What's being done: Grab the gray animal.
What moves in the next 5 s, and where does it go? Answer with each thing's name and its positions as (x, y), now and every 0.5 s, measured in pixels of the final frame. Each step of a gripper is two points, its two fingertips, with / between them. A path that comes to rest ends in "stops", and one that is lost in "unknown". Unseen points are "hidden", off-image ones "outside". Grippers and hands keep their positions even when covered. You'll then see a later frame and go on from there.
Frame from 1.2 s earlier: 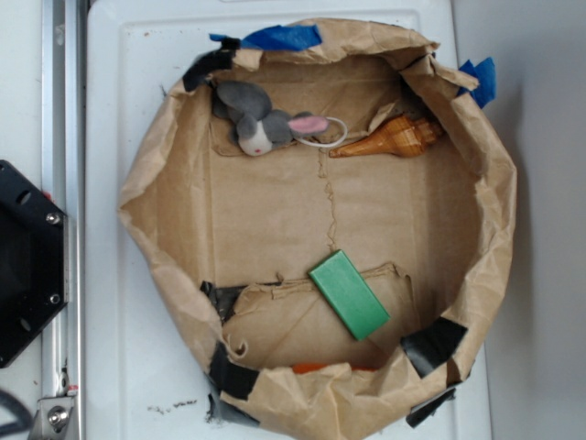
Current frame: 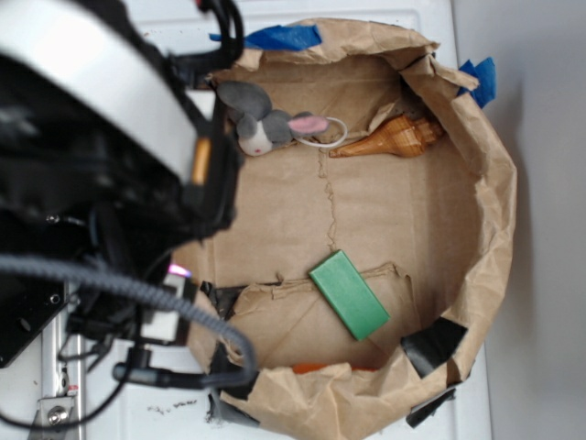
orange toy carrot: (328, 379) (328, 379) (328, 379) (328, 379) (328, 379) (328, 379) (328, 379) (328, 379) (329, 367) (327, 355) (327, 354)
black robot gripper: (137, 165)/(119, 261) (182, 162)/(165, 248) (227, 158)/(212, 235) (257, 154)/(244, 222) (231, 142)/(218, 209) (264, 108)/(251, 177) (275, 95)/(261, 163) (255, 113)/(240, 175) (253, 128)/(237, 186) (252, 138)/(242, 179) (243, 143)/(233, 182)

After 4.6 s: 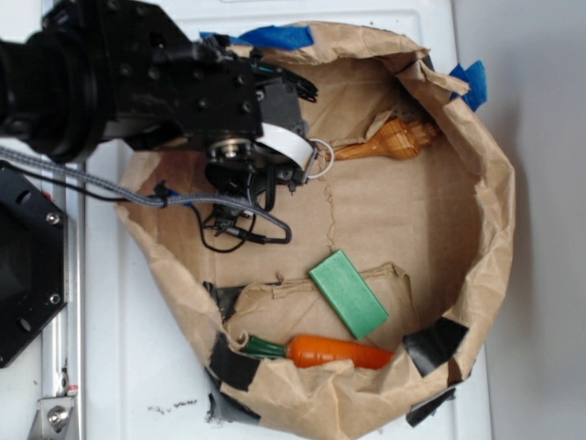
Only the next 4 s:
gray plush mouse: hidden hidden (255, 146) (257, 123) (258, 120) (257, 124) (256, 126) (266, 135) (282, 148)
black robot gripper: (252, 140)/(244, 176) (241, 143)/(230, 183) (239, 130)/(226, 180) (250, 95)/(236, 160) (254, 92)/(239, 156) (255, 102)/(241, 160) (257, 111)/(245, 154) (267, 126)/(259, 156) (287, 141)/(279, 172)

